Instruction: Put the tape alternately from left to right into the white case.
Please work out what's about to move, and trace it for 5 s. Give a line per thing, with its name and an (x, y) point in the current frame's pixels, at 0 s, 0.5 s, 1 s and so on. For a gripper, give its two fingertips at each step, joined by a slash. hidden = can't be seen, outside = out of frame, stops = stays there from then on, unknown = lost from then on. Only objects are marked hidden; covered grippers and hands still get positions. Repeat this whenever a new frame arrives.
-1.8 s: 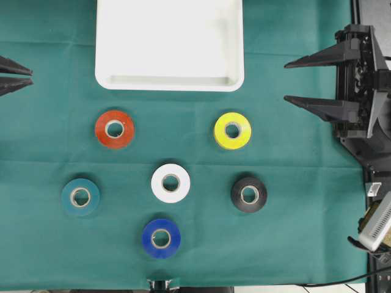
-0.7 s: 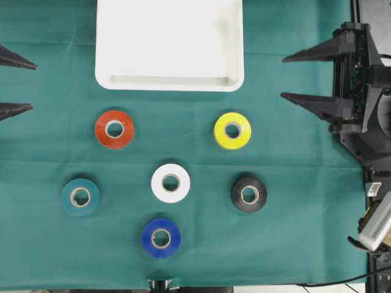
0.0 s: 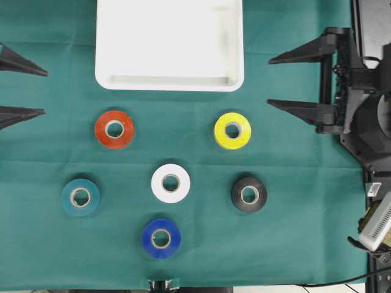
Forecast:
robot's left gripper: (45, 68)/(40, 116) (75, 73)/(73, 116) (99, 83)/(99, 123) (106, 88)/(107, 127) stops
robot's right gripper: (272, 107)/(272, 58) (240, 111)/(241, 65) (217, 118)/(219, 75) (203, 121)/(205, 80) (202, 121)/(204, 80) (202, 121)/(204, 80) (208, 137)/(208, 97) (219, 152)/(218, 111) (235, 153)/(234, 113) (237, 154)/(235, 114) (237, 158)/(237, 121)

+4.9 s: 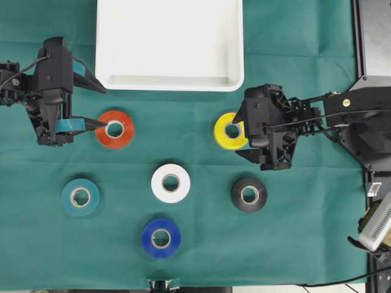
yellow tape roll: (232, 131) (232, 131) (232, 131) (232, 131) (229, 129) (221, 129) (214, 128) (190, 100) (163, 70) (144, 56) (134, 56)
robot's right gripper: (237, 157)/(237, 120) (236, 160)/(237, 124) (233, 161)/(234, 126) (233, 148)/(233, 138) (230, 145)/(230, 141) (224, 146)/(224, 142) (220, 146)/(220, 142) (190, 119)/(190, 115) (164, 77)/(165, 73) (135, 71)/(135, 67) (133, 72)/(134, 68)

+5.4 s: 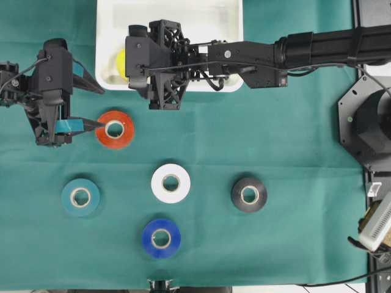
robot's left gripper: (104, 89)/(104, 127) (104, 89)/(104, 127) (104, 89)/(104, 127) (104, 89)/(104, 127) (103, 90)/(103, 128) (103, 91)/(103, 129) (103, 103)/(100, 141) (89, 137)/(79, 176) (83, 147)/(71, 186) (90, 163)/(77, 199) (95, 169)/(82, 203)
robot's right gripper: (132, 79)/(134, 63) (131, 89)/(135, 52) (133, 93)/(137, 54) (151, 124)/(151, 84) (178, 144)/(175, 105) (196, 144)/(193, 105) stops

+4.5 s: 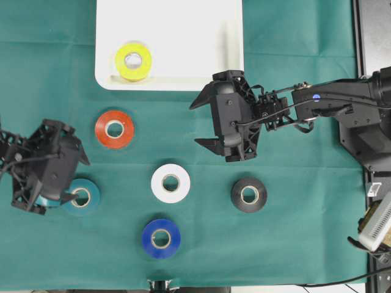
teal tape roll: (81, 197) (81, 197) (81, 197) (83, 196) (85, 198) (91, 187) (104, 144) (116, 90) (125, 40) (126, 16) (128, 15)
robot's left gripper: (90, 162)/(77, 199) (95, 169)/(82, 203) (96, 165)/(84, 199) (94, 178)/(91, 187) (95, 181)/(91, 190) (97, 180)/(93, 190) (110, 128)/(109, 139) (120, 71)/(120, 81) (127, 19)/(129, 29) outside/(129, 3) outside/(129, 2)

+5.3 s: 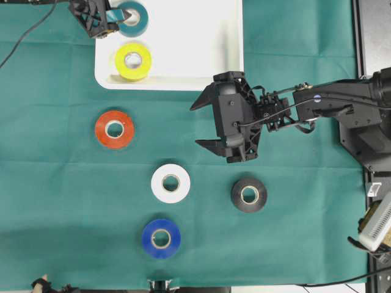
robot's left gripper: outside/(133, 16) outside/(133, 16) outside/(129, 40) (118, 33)/(121, 76) (111, 75)/(105, 118) (98, 94)/(93, 138) (96, 99)/(91, 142) stops
robot's right gripper: (198, 146)/(195, 107) (198, 146)/(195, 107) (197, 146)/(195, 107) (197, 146)/(195, 107) (197, 146)/(195, 107) (198, 146)/(195, 107) (197, 146)/(194, 107) (197, 148)/(194, 109) (195, 174)/(188, 134) (182, 203)/(173, 164) (172, 220)/(161, 181)

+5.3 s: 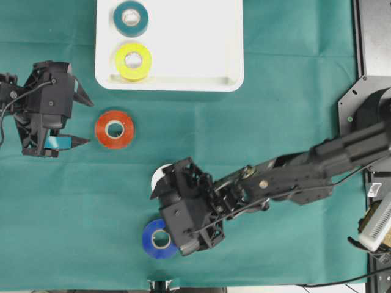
blue tape roll: (161, 239) (161, 239) (161, 239) (161, 237) (160, 233) (158, 233) (157, 223) (162, 181) (176, 134) (193, 94) (202, 72)
robot's right gripper: (166, 234)/(154, 195) (161, 236)/(150, 198) (161, 241)/(151, 204) (157, 233)/(151, 209) (154, 223)/(153, 218) (152, 224)/(151, 219) (155, 217)/(154, 212) (160, 171)/(159, 167) (175, 117)/(175, 112) (195, 80)/(196, 76) (210, 46)/(211, 42)

